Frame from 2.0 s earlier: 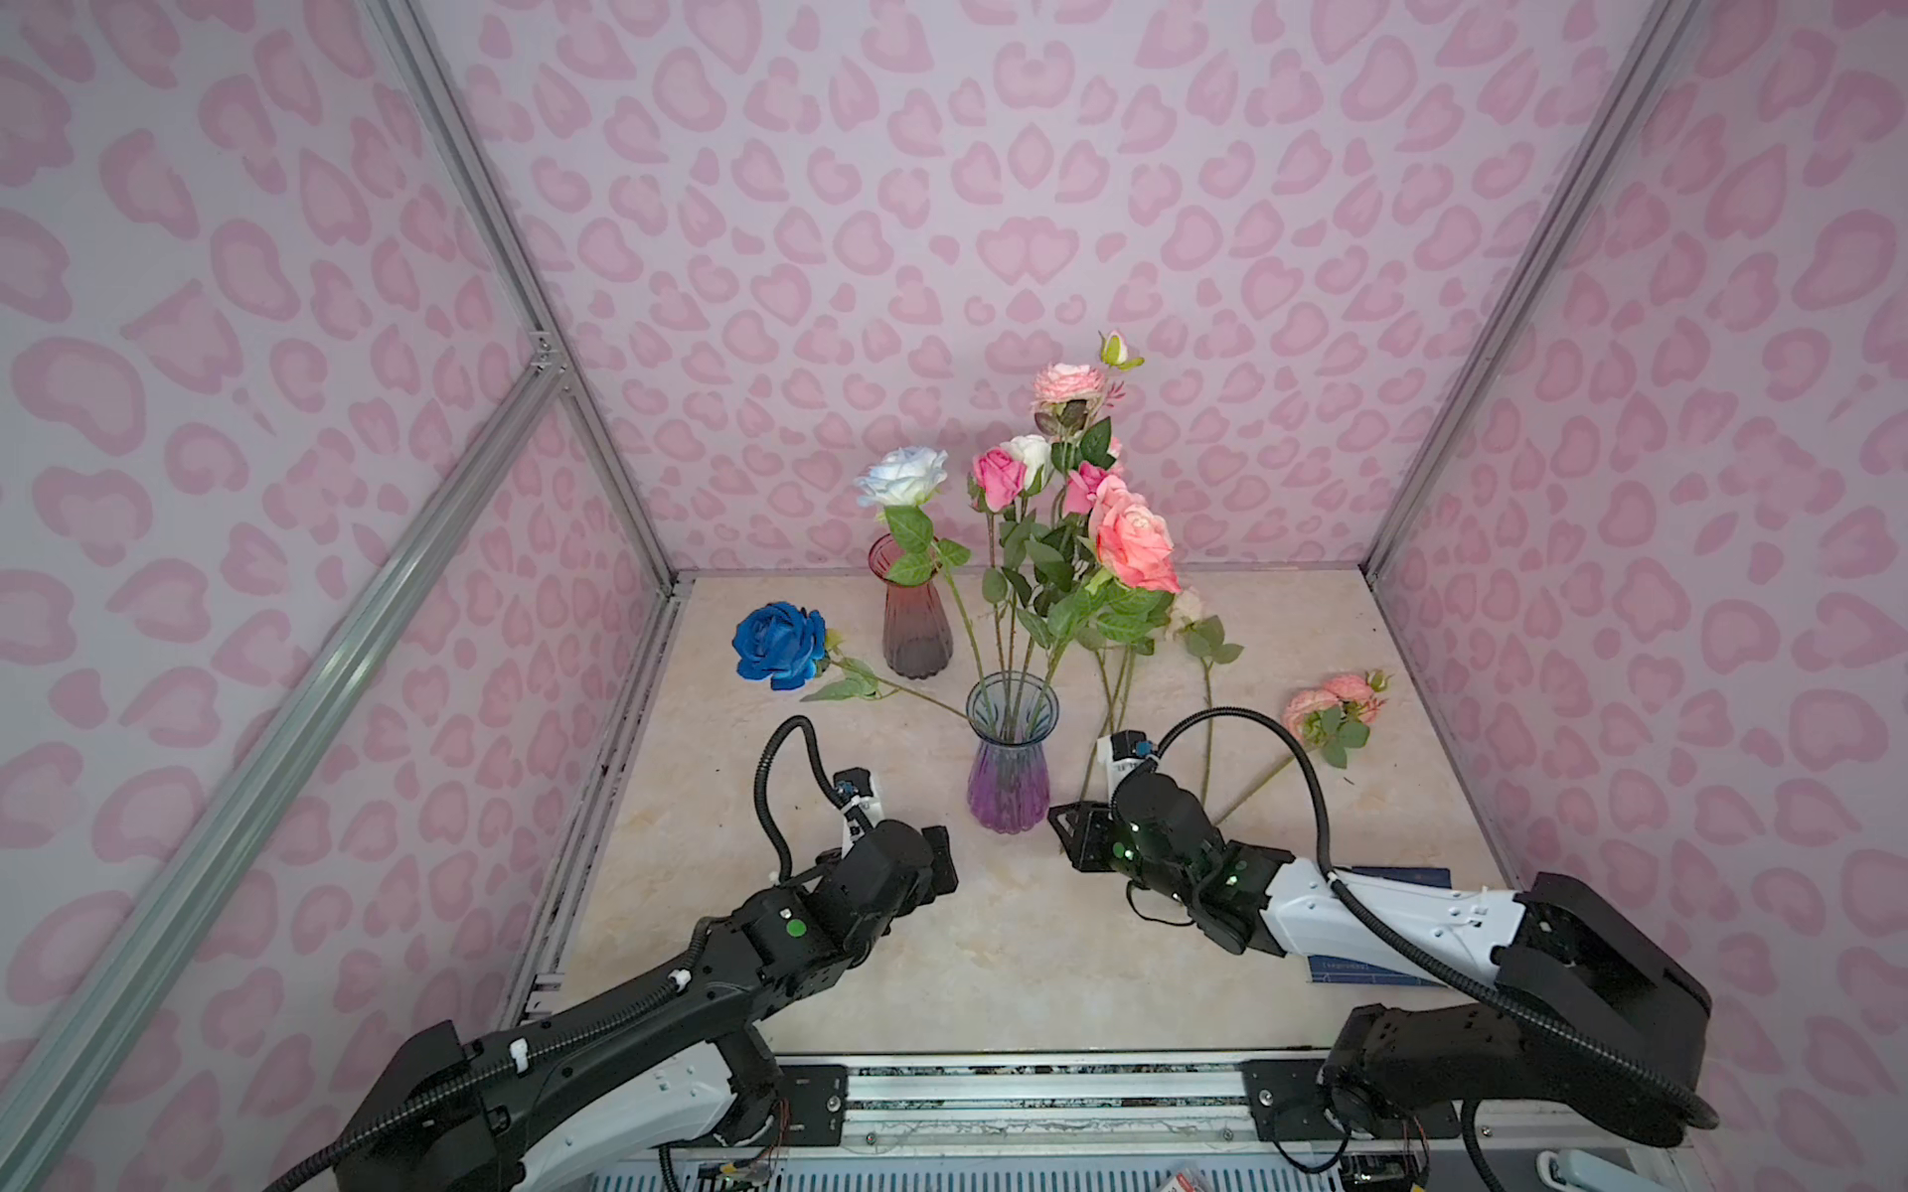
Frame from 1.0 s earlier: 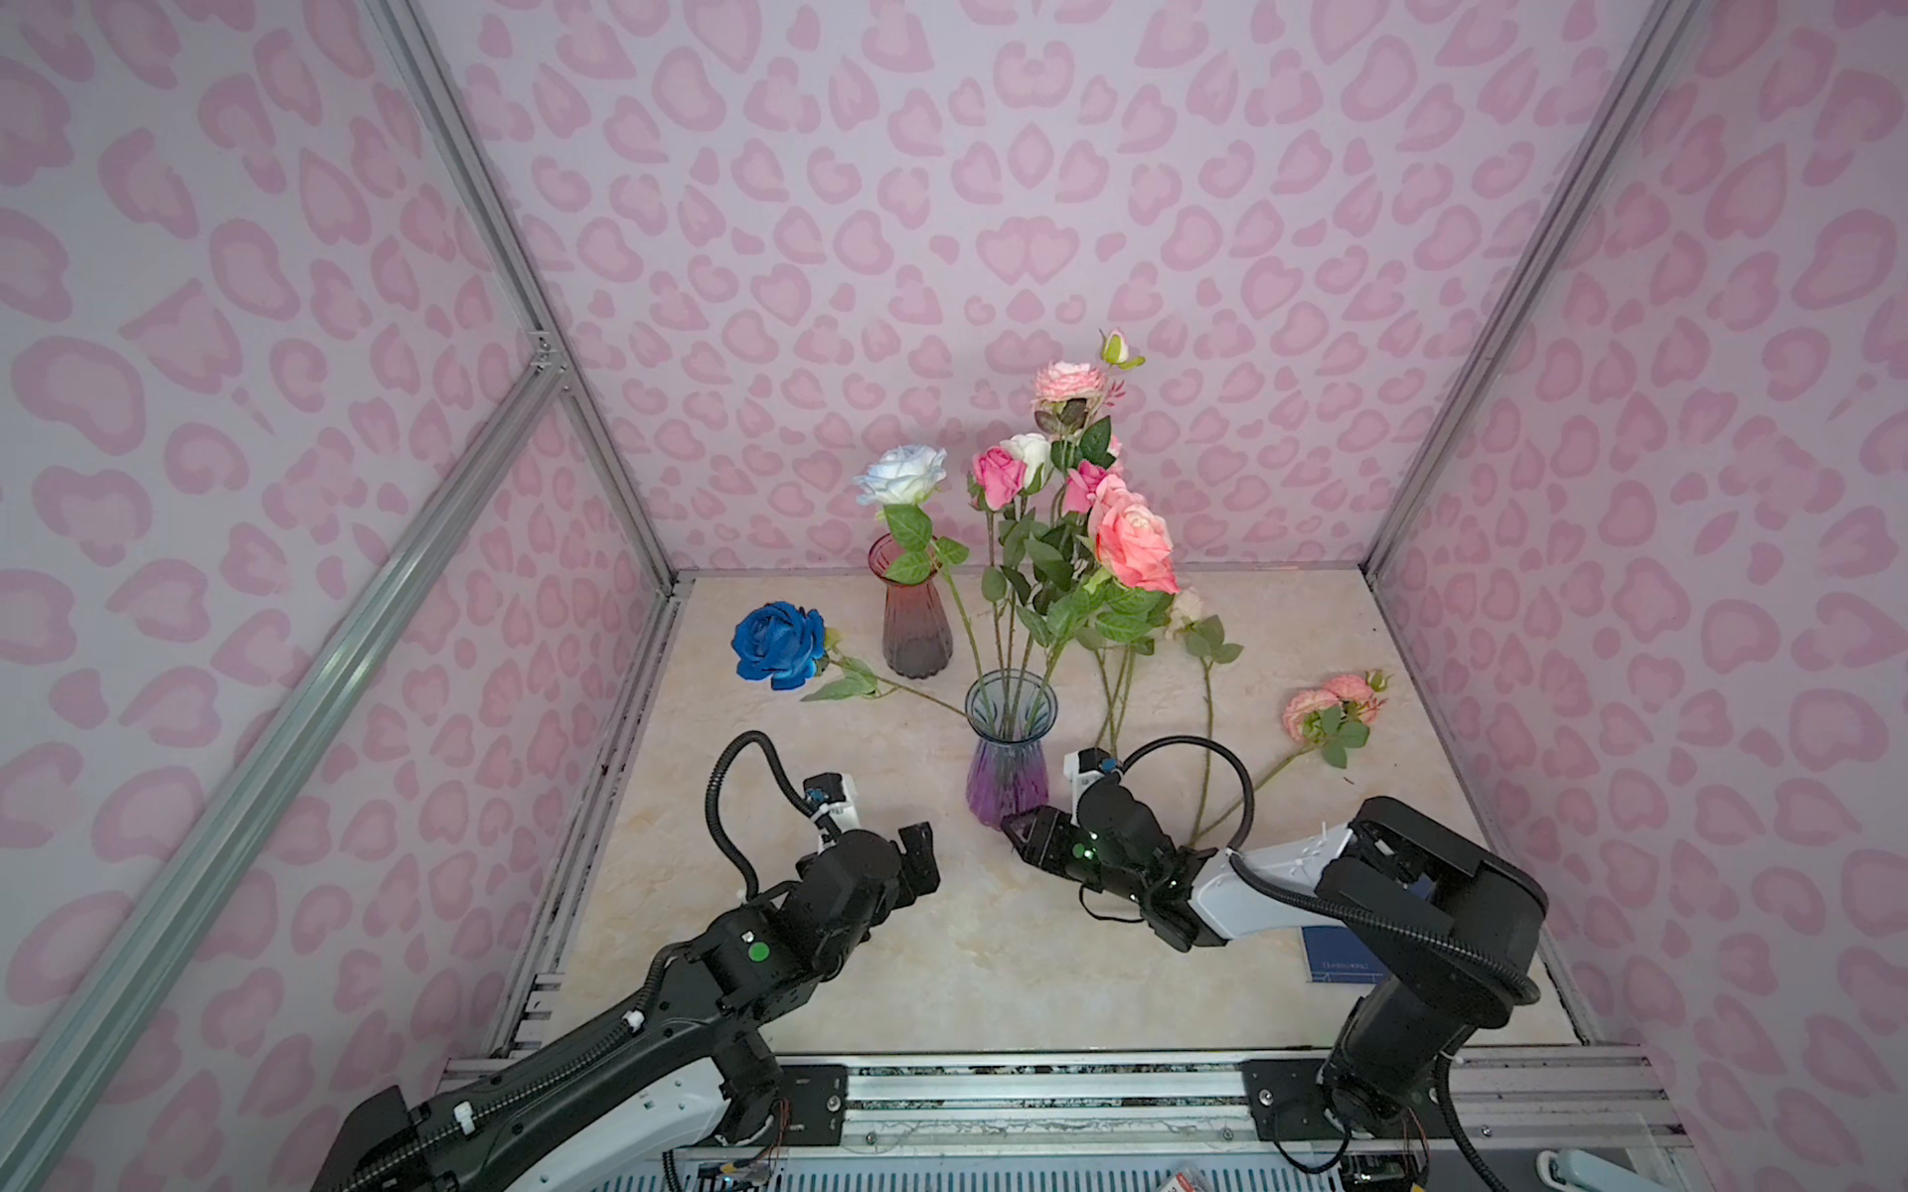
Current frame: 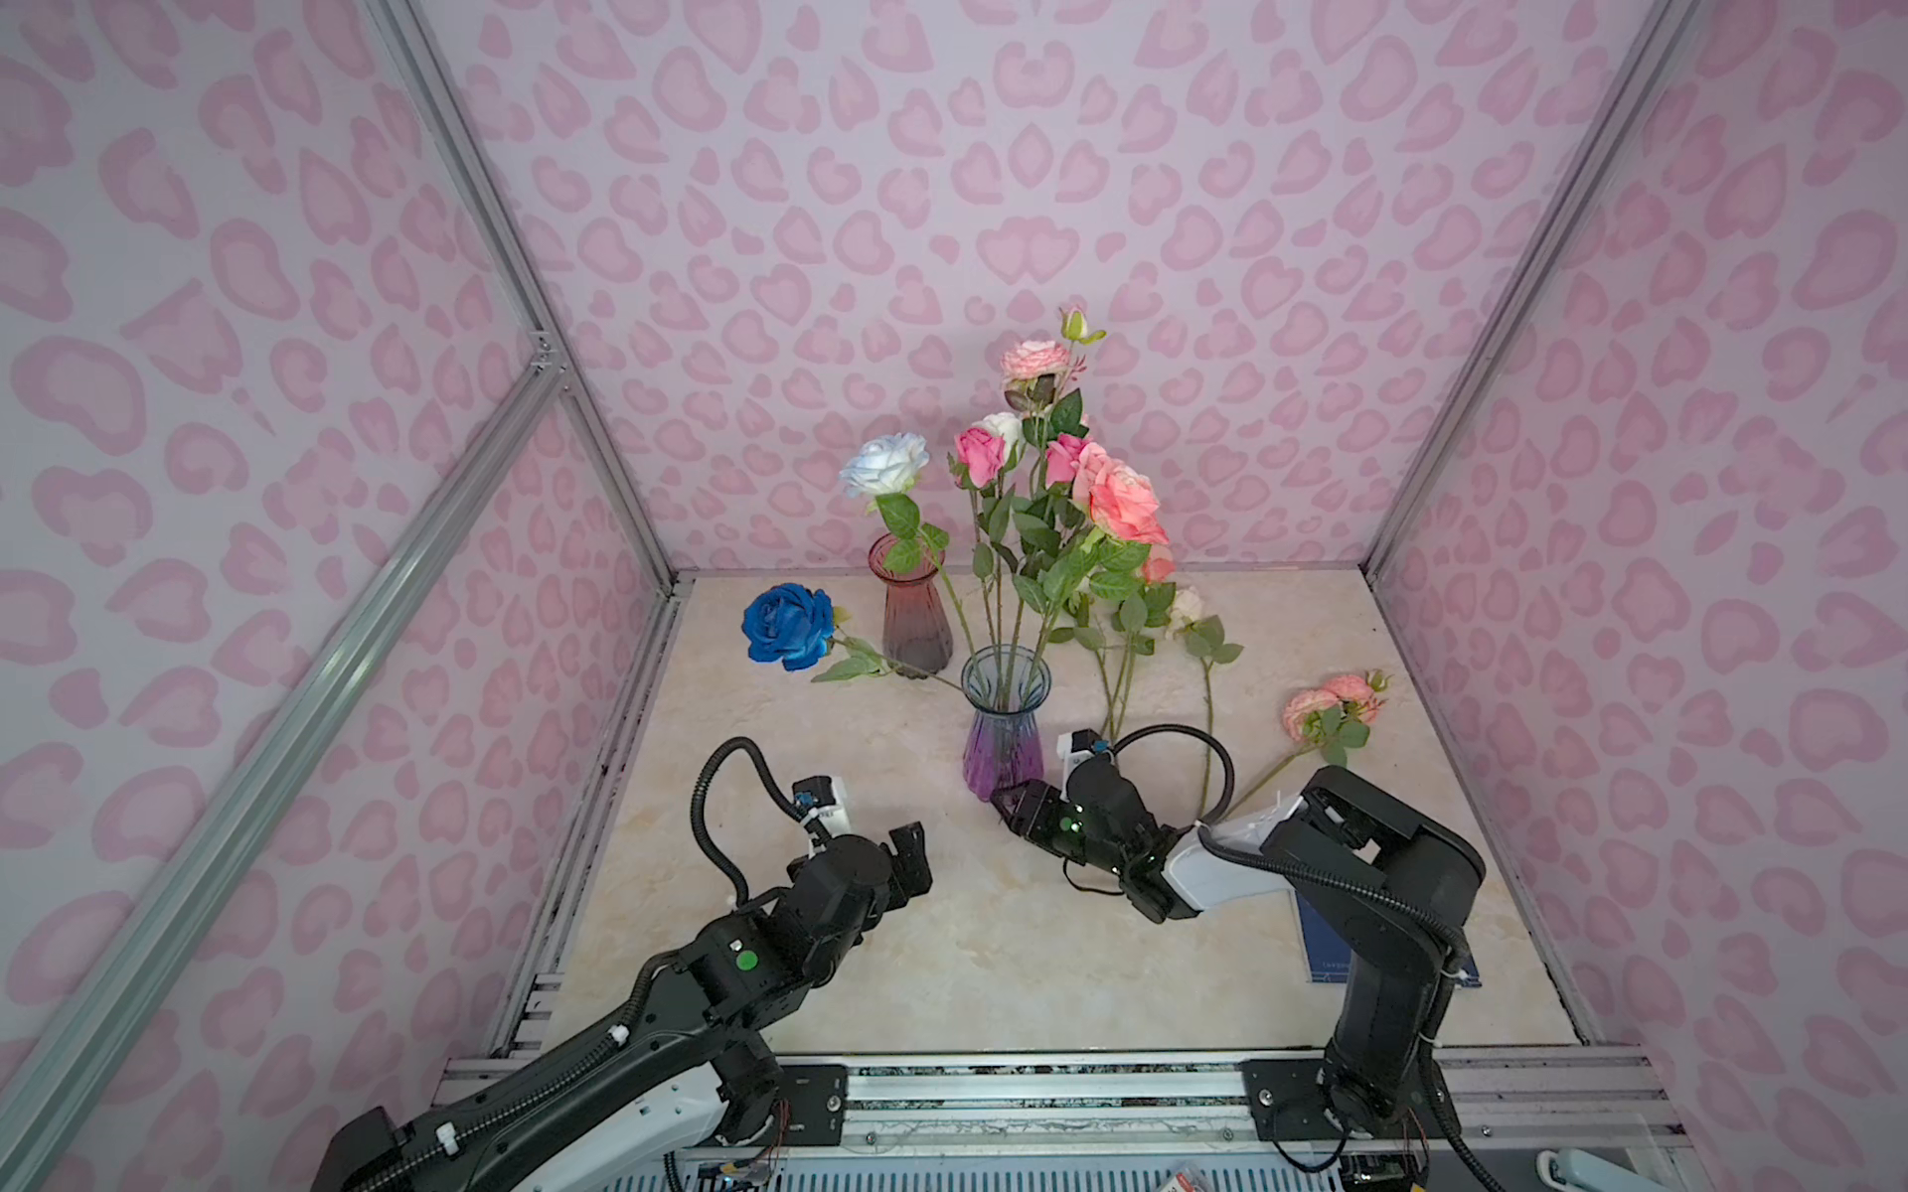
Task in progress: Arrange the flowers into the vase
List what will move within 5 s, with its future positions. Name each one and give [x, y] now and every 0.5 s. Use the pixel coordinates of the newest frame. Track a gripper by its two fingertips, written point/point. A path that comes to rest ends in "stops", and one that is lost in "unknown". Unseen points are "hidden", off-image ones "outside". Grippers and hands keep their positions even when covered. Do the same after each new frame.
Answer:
purple glass vase with bouquet: [1005, 724] [1005, 706] [998, 690] [996, 673] [997, 659] [999, 646] [1002, 634] stops
robot's left gripper: [849, 848]/[921, 828] [847, 849]/[919, 829] [846, 850]/[918, 831] [845, 848]/[917, 830] [842, 849]/[913, 831] [839, 848]/[911, 830] [838, 849]/[910, 831] [840, 844]/[913, 827] [814, 791]/[889, 766] [798, 693]/[847, 656] [826, 594]/[864, 562]
robot's right gripper: [994, 794]/[1015, 806] [993, 775]/[1014, 787] [990, 760]/[1011, 772] [987, 741]/[1008, 754] [987, 727]/[1006, 742] [991, 713]/[1010, 729] [991, 701]/[1009, 717] [991, 690]/[1009, 706] [996, 690]/[1017, 706] [1100, 707]/[1129, 717] [1159, 738]/[1190, 749]

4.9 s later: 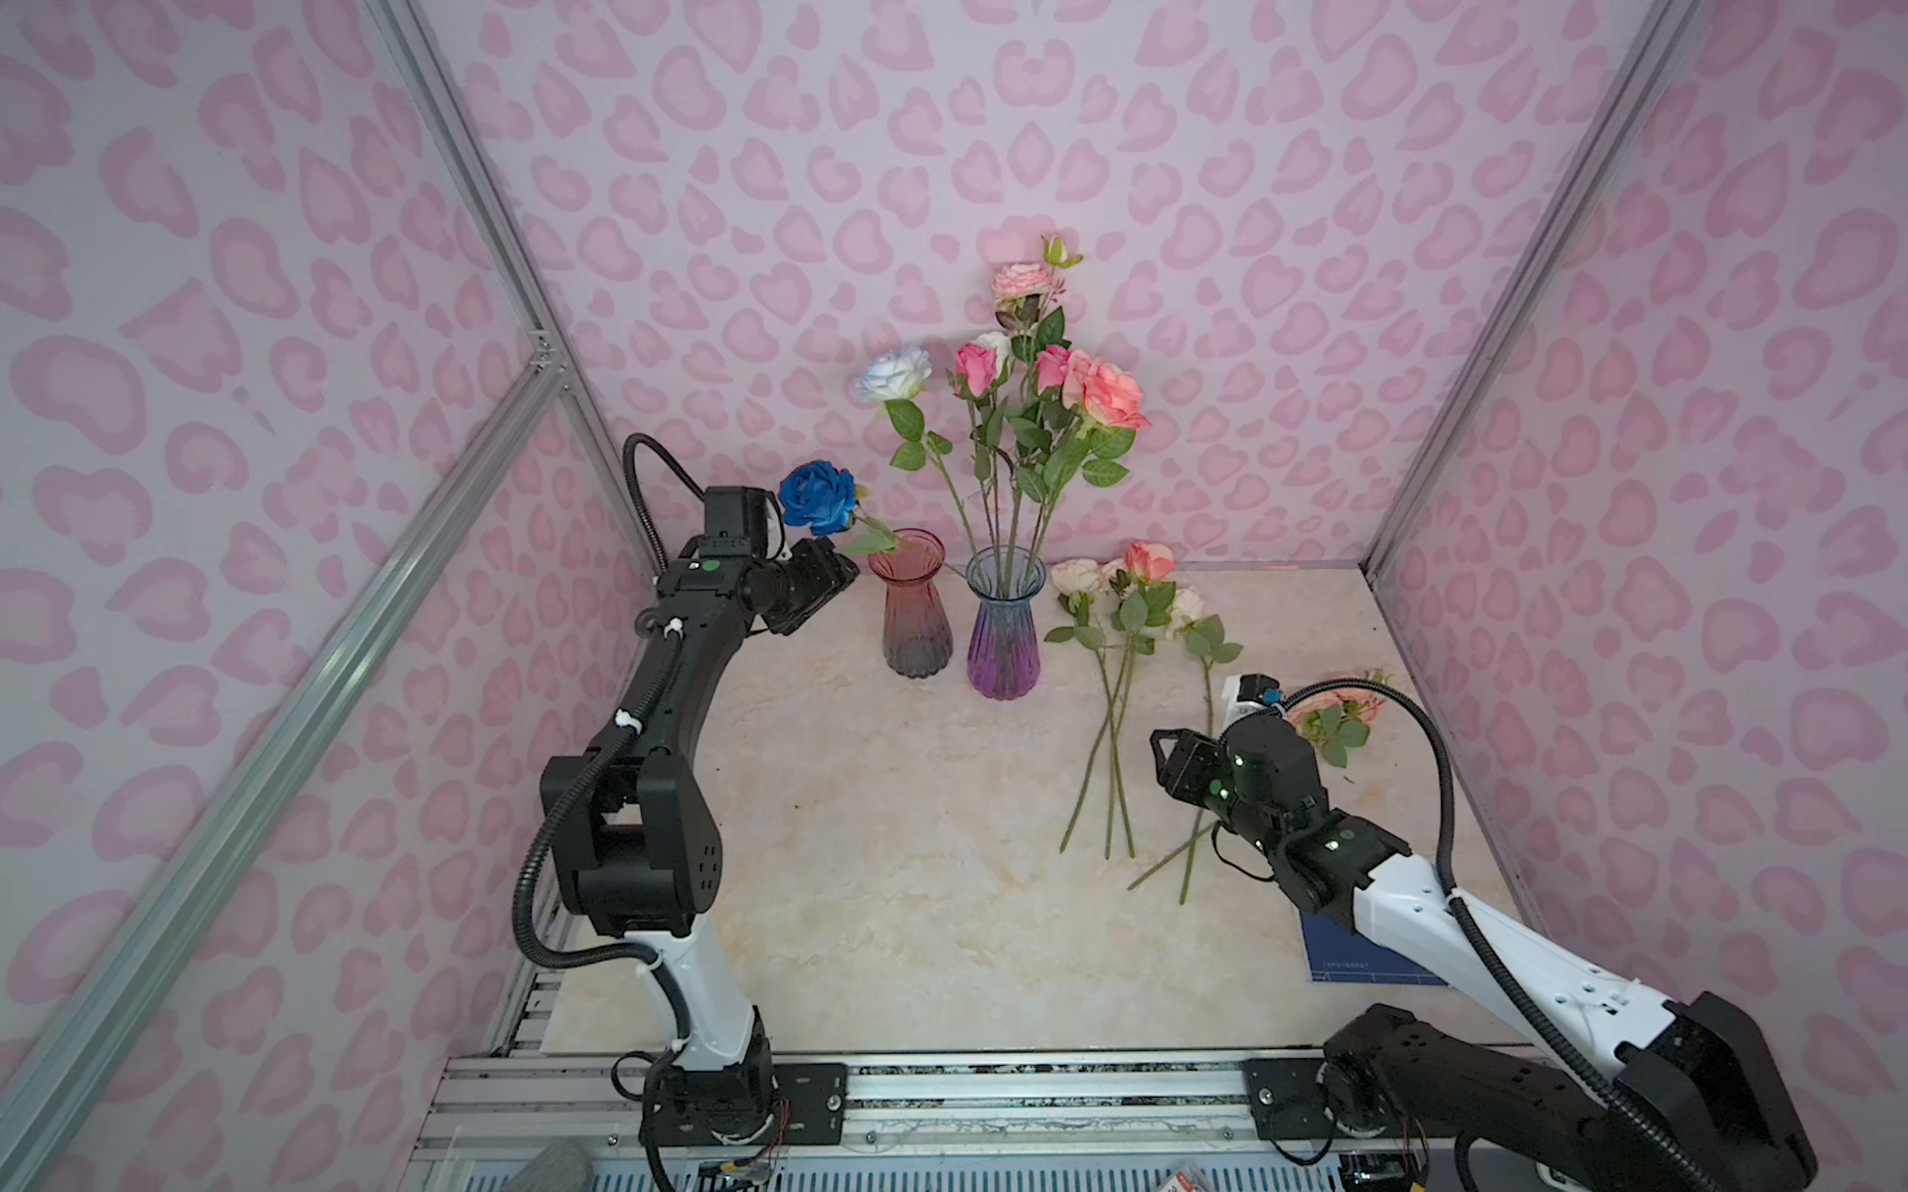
red ribbed glass vase: [912, 605] [912, 605] [911, 605] [910, 605] [904, 604] [887, 597] [871, 608] [868, 675] [930, 729] [992, 782] [1007, 802]
robot's left gripper: [823, 600]/[861, 568] [837, 573]/[873, 544] [853, 573]/[889, 547] [863, 577]/[892, 560] [861, 574]/[879, 564] [849, 579]/[859, 574] [843, 596]/[849, 592] [824, 677]/[831, 673] [885, 826]/[894, 824] [967, 784]/[976, 783] [982, 771]/[1001, 770]
robot's right gripper: [1153, 737]/[1184, 747] [1164, 741]/[1196, 752] [1165, 749]/[1197, 759] [1174, 757]/[1205, 767] [1181, 753]/[1212, 764] [1192, 747]/[1224, 759] [1196, 742]/[1228, 754] [1205, 725]/[1238, 736] [1230, 702]/[1266, 715] [1284, 733]/[1320, 752] [1286, 725]/[1323, 745]

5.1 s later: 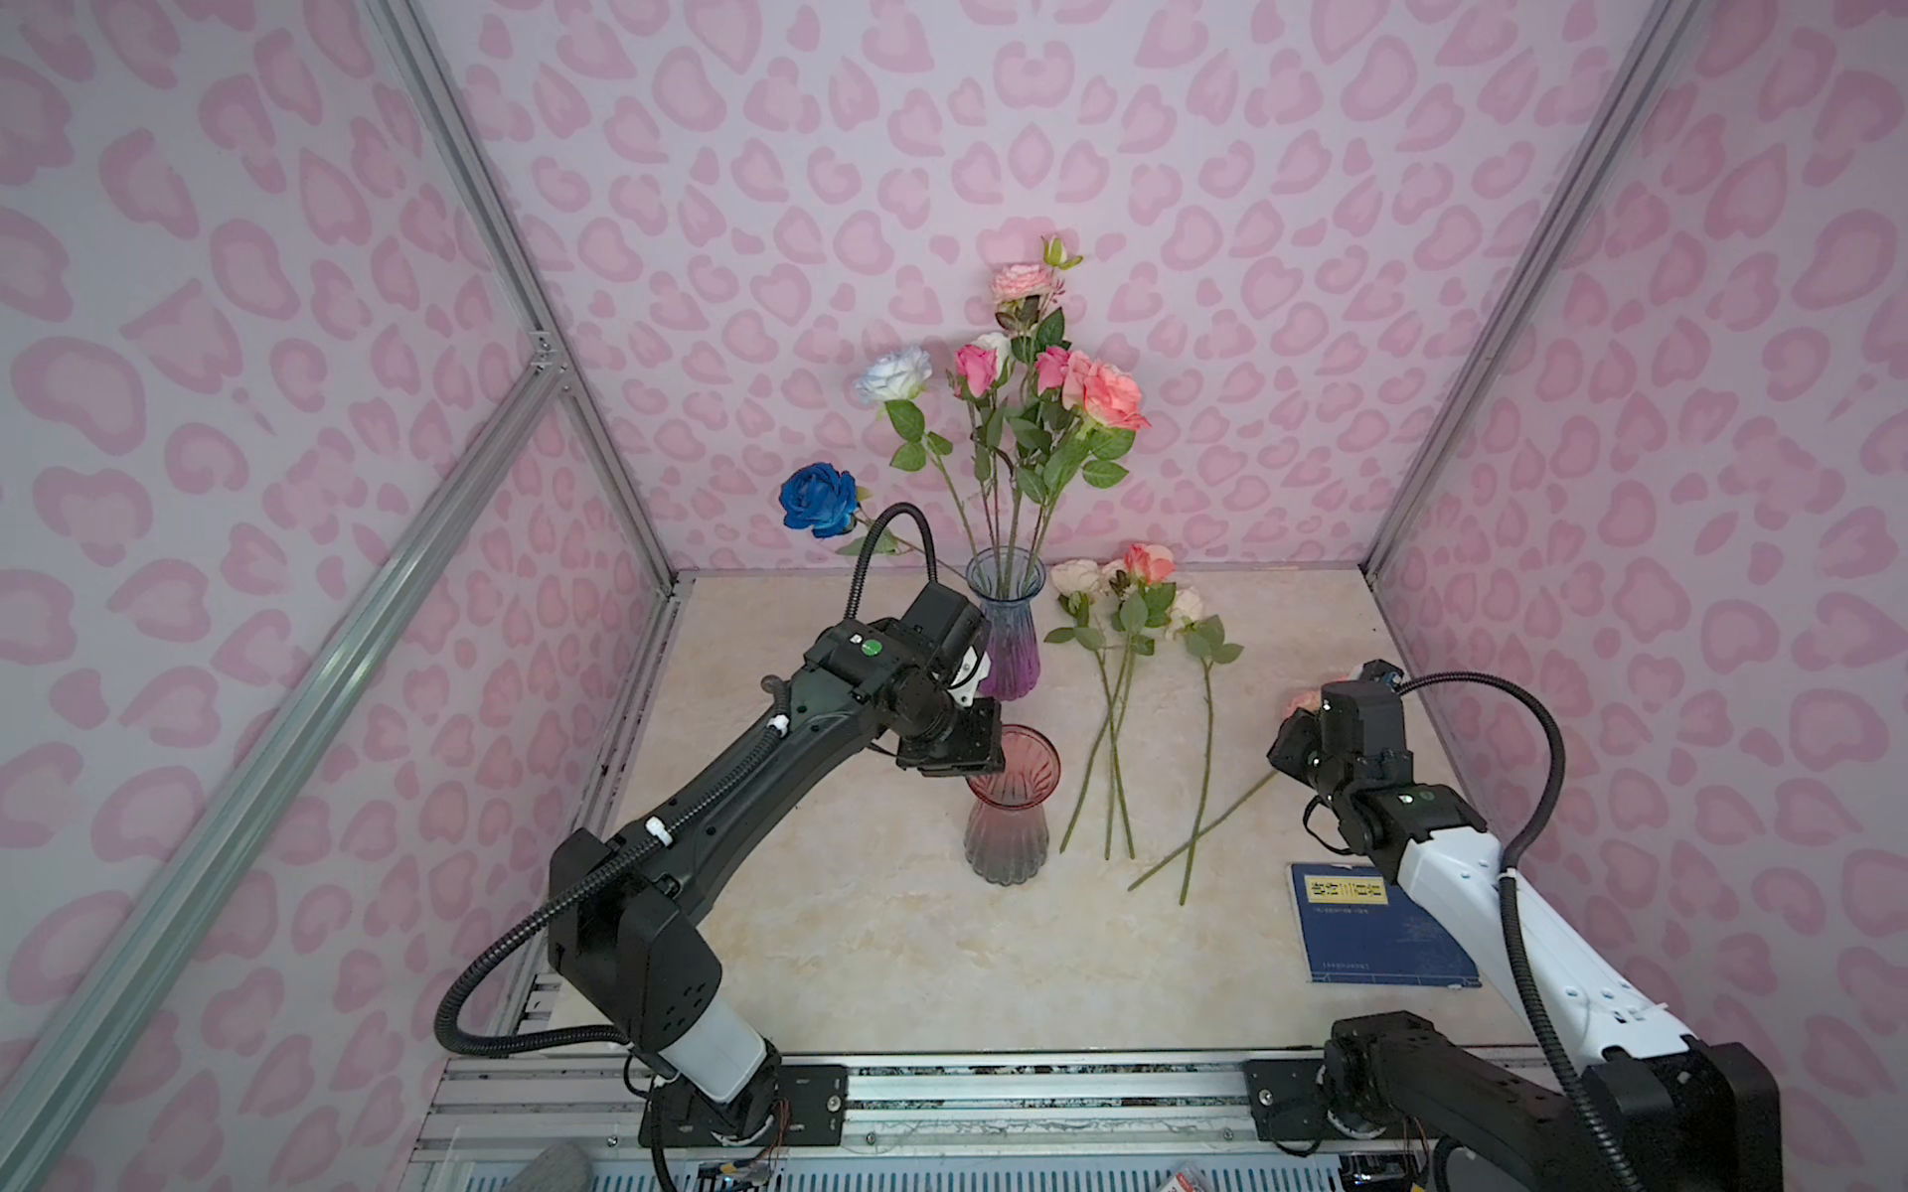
peach-pink multi-bloom flower stem: [1288, 757] [1288, 757] [1288, 757] [1288, 757] [1294, 685] [1252, 556] [1148, 488] [1072, 550] [1052, 621] [1053, 638] [1064, 638]
robot's left gripper: [979, 768]/[1006, 767] [928, 734]/[974, 736] [787, 776]/[860, 771] [809, 808]/[875, 791] [826, 809]/[888, 790] [857, 832]/[916, 805] [867, 850]/[919, 821] [864, 853]/[915, 823] [868, 853]/[921, 821] [871, 841]/[926, 811] [866, 826]/[925, 798]
robot's right gripper: [1286, 725]/[1323, 745] [1288, 735]/[1326, 755] [1272, 752]/[1303, 772] [1278, 757]/[1284, 762] [1287, 681]/[1289, 682] [1244, 568]/[1246, 568] [1121, 502]/[1123, 502] [1062, 598]/[1064, 598] [1029, 667]/[1040, 666] [1047, 678]/[1071, 676] [1174, 685]/[1206, 690]

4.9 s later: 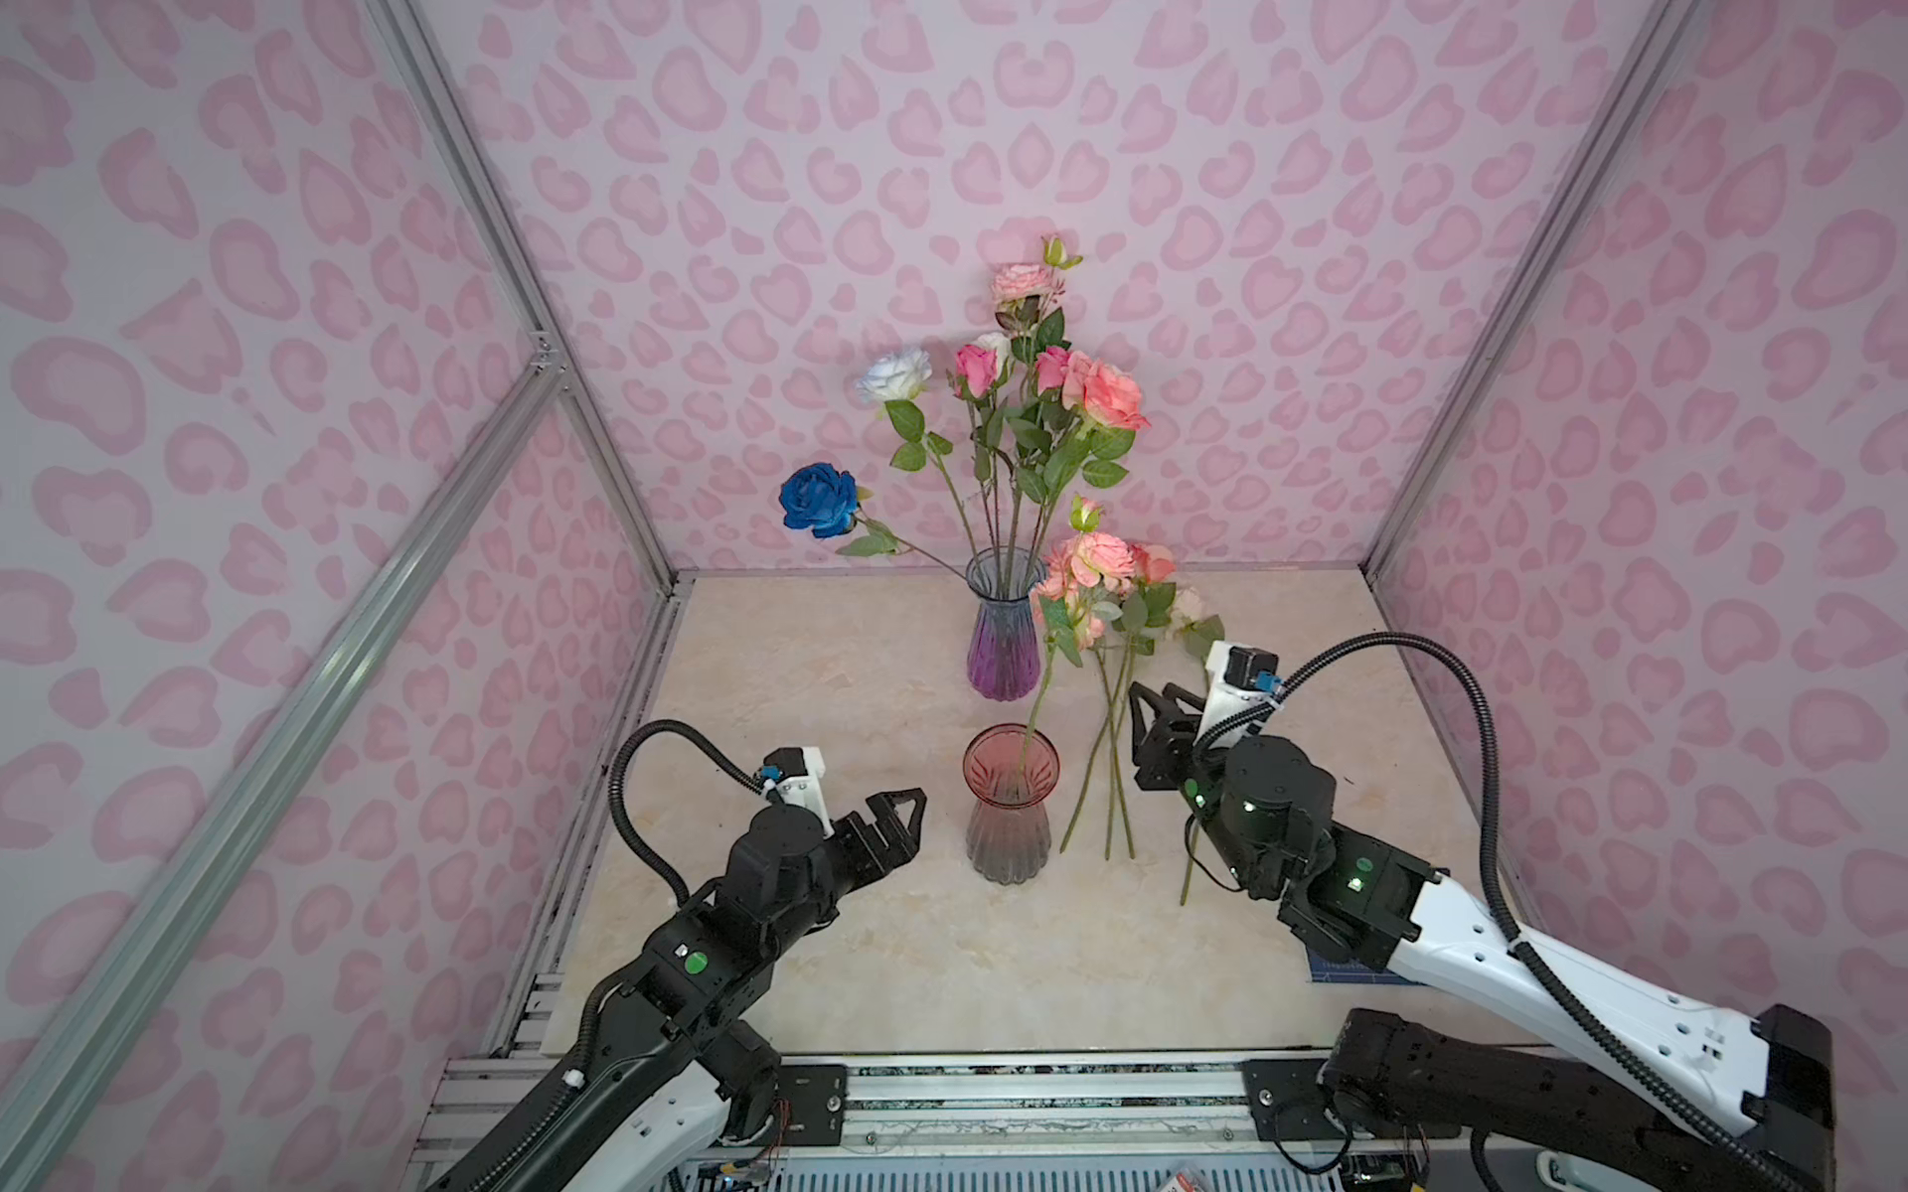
cream multi-bloom flower stem: [1124, 670] [1124, 670] [1124, 670] [1133, 670] [1152, 666] [1184, 653] [1211, 647] [1236, 616] [1252, 510] [1129, 423] [1009, 479]
single coral rose: [1124, 673] [1124, 673] [1124, 673] [1124, 670] [1120, 677] [1111, 700] [1103, 718] stops
robot's left gripper: [865, 823]/[923, 795] [883, 830]/[943, 803] [883, 833]/[945, 811] [883, 827]/[947, 809] [882, 824]/[946, 807] [887, 825]/[950, 806] [887, 825]/[949, 805] [886, 812]/[948, 794] [876, 782]/[934, 773] [810, 800]/[866, 774] [811, 812]/[865, 785]
robot's right gripper: [1133, 687]/[1163, 688] [1184, 701]/[1203, 708] [1127, 680]/[1142, 688] [1130, 681]/[1131, 681] [1168, 669]/[1168, 669] [1191, 666]/[1192, 666] [1215, 669]/[1215, 669] [1228, 658]/[1228, 658] [1250, 634]/[1250, 634] [1104, 584]/[1105, 584] [1007, 616]/[1007, 616]

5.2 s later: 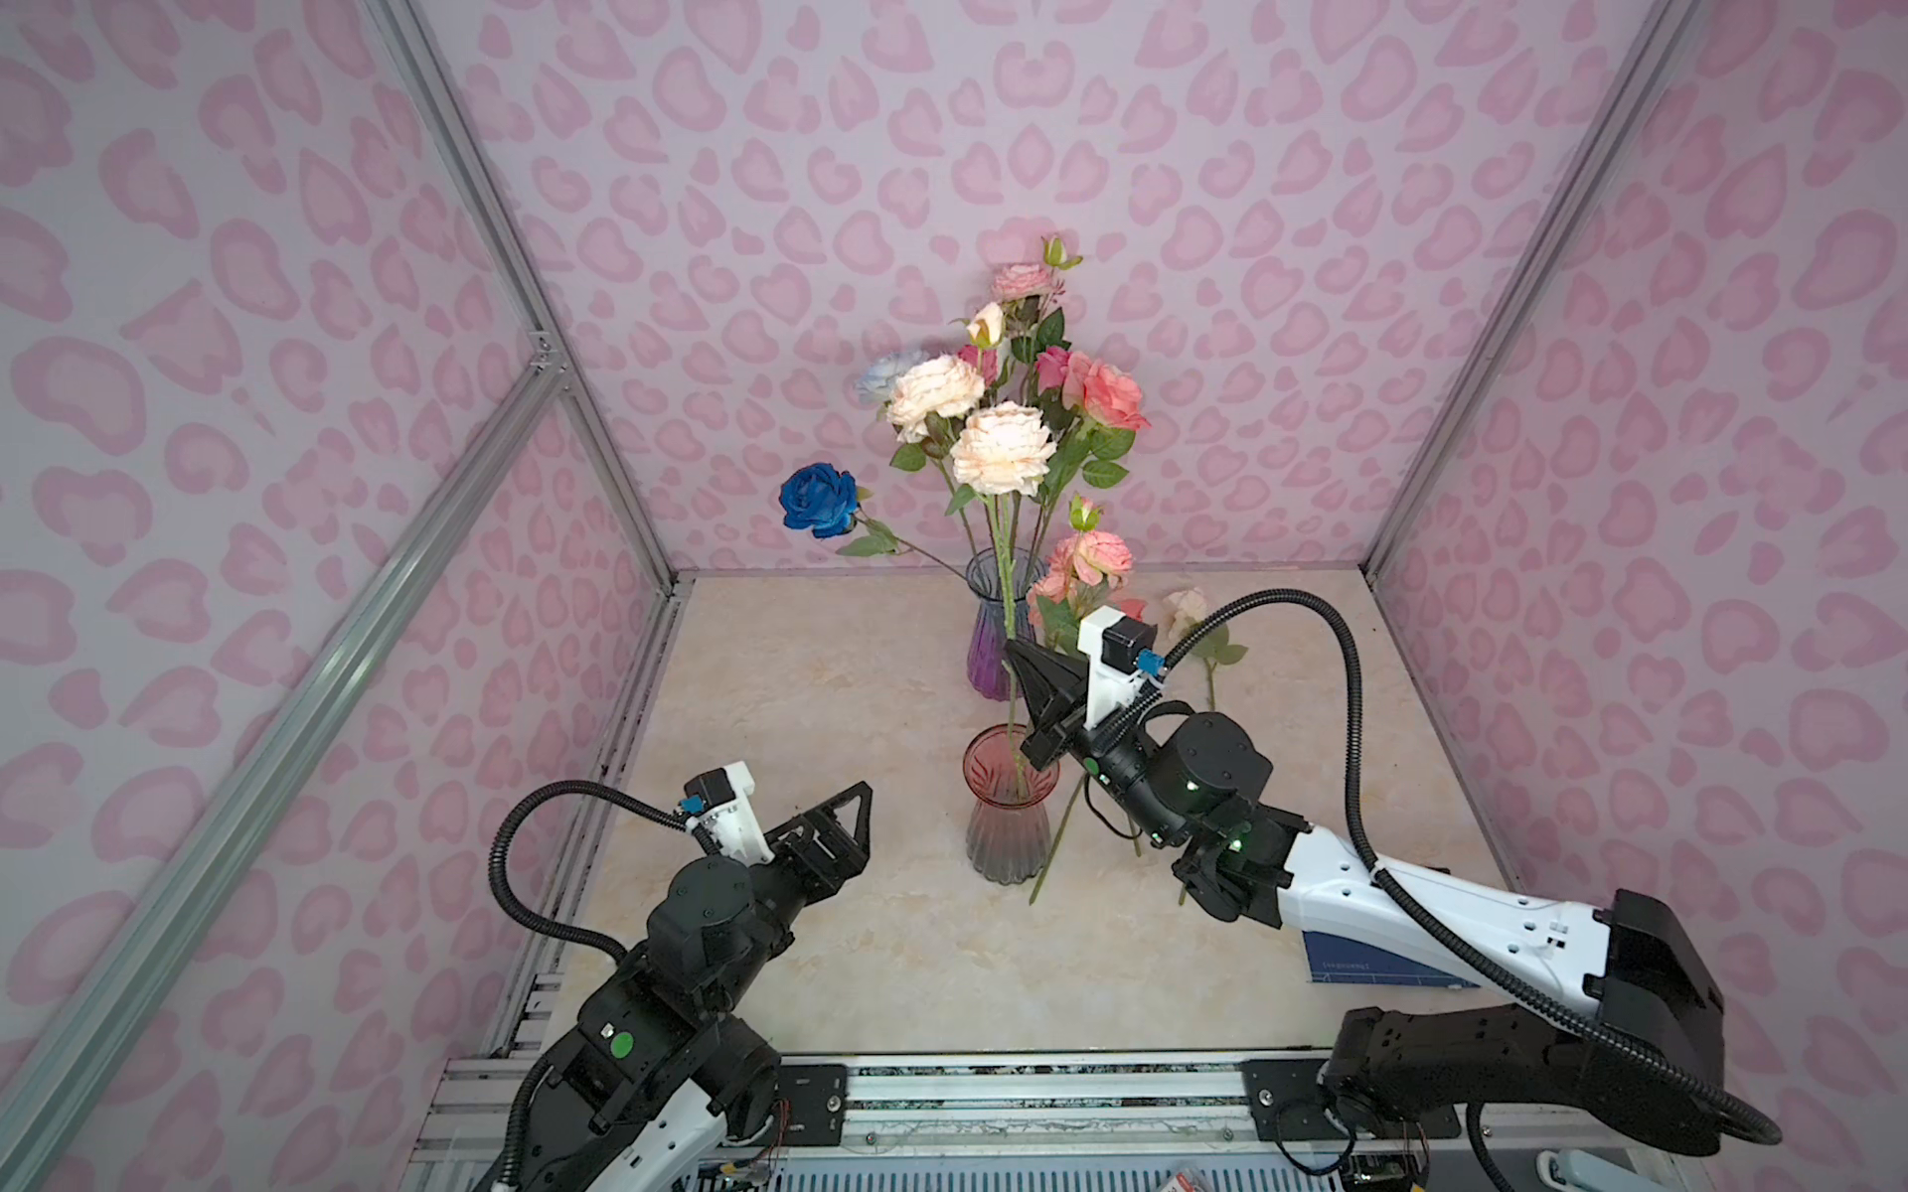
cream multi-bloom flower stem: [987, 524] [999, 602] [999, 611] [975, 615] [960, 605] stops
single coral rose: [1103, 718] [1103, 718] [1103, 718] [1103, 718] [1103, 718] [1103, 718] [1103, 718] [1103, 718] [1104, 718] [1121, 710] [1196, 653]
robot's left gripper: [814, 814]/[868, 787] [819, 813]/[875, 785] [830, 810]/[887, 782] [852, 799]/[912, 772] [868, 795]/[928, 773] [895, 822]/[954, 801] [896, 837]/[954, 818] [887, 839]/[946, 821] [880, 838]/[939, 823] [875, 832]/[937, 818] [895, 821]/[955, 806]
robot's right gripper: [1008, 644]/[1008, 644] [1014, 706]/[1014, 706] [1013, 716]/[1017, 714] [1022, 724]/[1033, 718] [1104, 719]/[1116, 714] [1184, 711]/[1199, 715] [1090, 726]/[1104, 732] [1084, 731]/[1100, 736] [1093, 724]/[1099, 725] [1111, 716]/[1111, 716] [1188, 685]/[1188, 685]

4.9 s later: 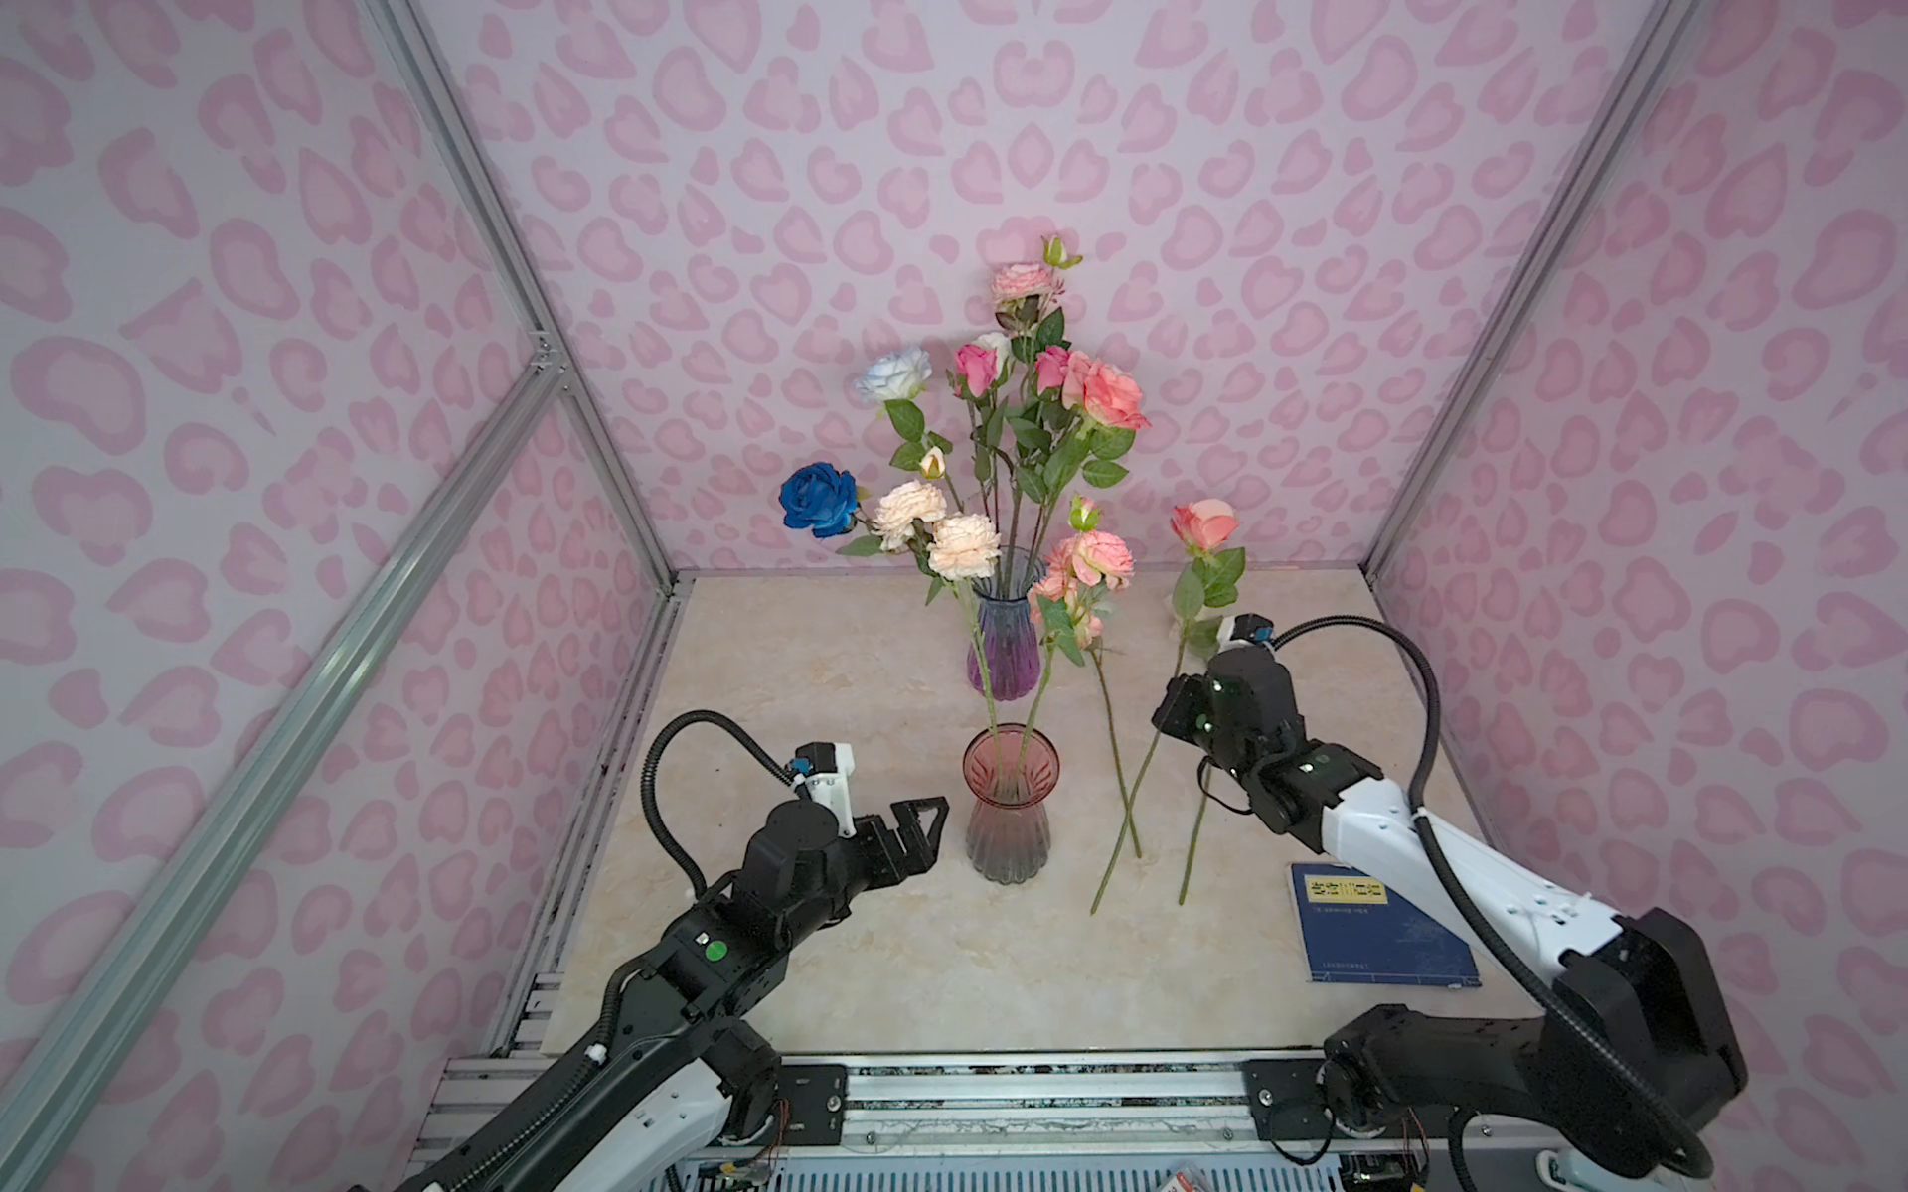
single coral rose: [1181, 656] [1261, 611] [1249, 499] [1149, 457] [1074, 542] [999, 626] stops
robot's left gripper: [884, 820]/[946, 805] [889, 815]/[949, 796] [868, 820]/[929, 797] [840, 829]/[899, 806] [835, 839]/[896, 814] [845, 841]/[907, 815] [858, 836]/[921, 812] [855, 852]/[922, 819] [857, 860]/[924, 829] [877, 852]/[946, 825] [879, 851]/[947, 824]
robot's right gripper: [1172, 685]/[1172, 685] [1264, 678]/[1265, 678] [1220, 590]/[1221, 590] [1107, 527]/[1108, 527] [1031, 628]/[1031, 627] [1045, 662]/[1052, 660] [1170, 652]/[1186, 653] [1236, 704]/[1258, 712] [1211, 722]/[1235, 730] [1211, 724]/[1232, 730] [1212, 729]/[1215, 730]

